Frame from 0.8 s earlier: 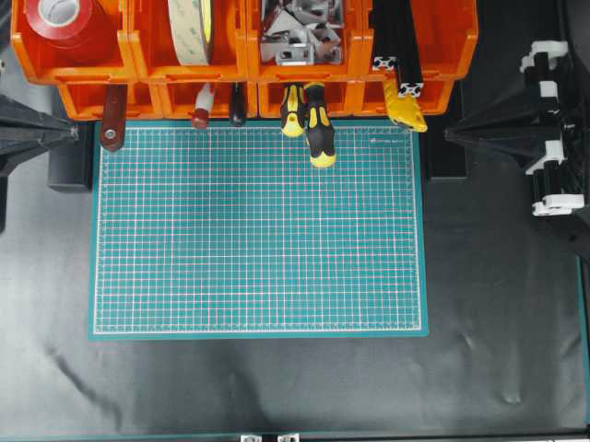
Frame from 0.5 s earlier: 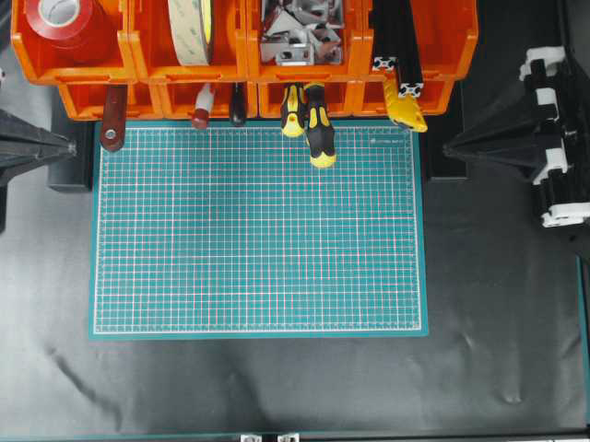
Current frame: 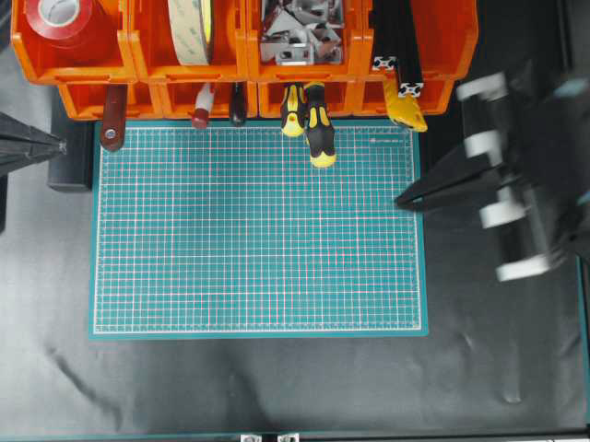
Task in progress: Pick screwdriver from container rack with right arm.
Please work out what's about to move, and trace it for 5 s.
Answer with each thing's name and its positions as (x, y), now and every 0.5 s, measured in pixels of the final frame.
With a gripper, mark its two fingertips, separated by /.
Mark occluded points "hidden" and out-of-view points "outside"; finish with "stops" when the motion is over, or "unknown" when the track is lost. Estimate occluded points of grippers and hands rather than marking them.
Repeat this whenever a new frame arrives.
large yellow and black screwdriver: (316, 103) (316, 103) (316, 103) (316, 103) (316, 103) (316, 103) (317, 103) (321, 103) (339, 123) (350, 182) (335, 246)
robot's left gripper: (59, 135)/(58, 144) (60, 135)/(59, 144) (61, 136)/(60, 145) (61, 139)/(59, 148) (61, 140)/(60, 149) (62, 140)/(61, 149) (60, 139)/(58, 148) (41, 134)/(40, 143) (42, 134)/(41, 143) (44, 136)/(43, 145) (39, 133)/(38, 142)
robot's right gripper: (403, 210)/(400, 196) (345, 216)/(344, 203) (360, 226)/(361, 217) (352, 224)/(353, 175) (324, 197)/(320, 152) (310, 181)/(306, 135) (310, 168)/(310, 136) (309, 165)/(311, 138) (326, 193)/(328, 167) (353, 232)/(356, 211) (343, 335)/(340, 321)

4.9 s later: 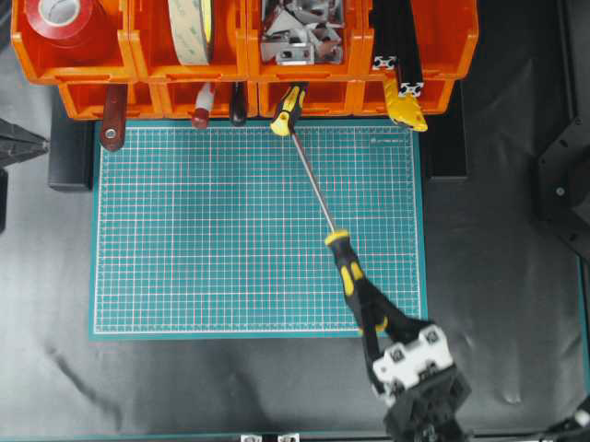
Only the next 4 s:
large yellow and black screwdriver: (340, 244) (310, 255) (280, 267) (260, 256) (263, 260) (266, 263) (269, 266) (278, 258) (280, 255)
robot's left gripper: (42, 134)/(41, 143) (18, 125)/(16, 135) (16, 126)/(15, 135) (19, 127)/(17, 136) (19, 127)/(18, 136) (21, 130)/(19, 139) (25, 134)/(23, 142) (24, 134)/(22, 143) (1, 125)/outside
robot's right gripper: (344, 318)/(341, 304) (345, 385)/(338, 372) (311, 339)/(299, 323) (283, 307)/(269, 287) (283, 307)/(268, 287) (287, 316)/(271, 293) (308, 341)/(281, 299) (293, 352)/(280, 293) (330, 326)/(323, 260)

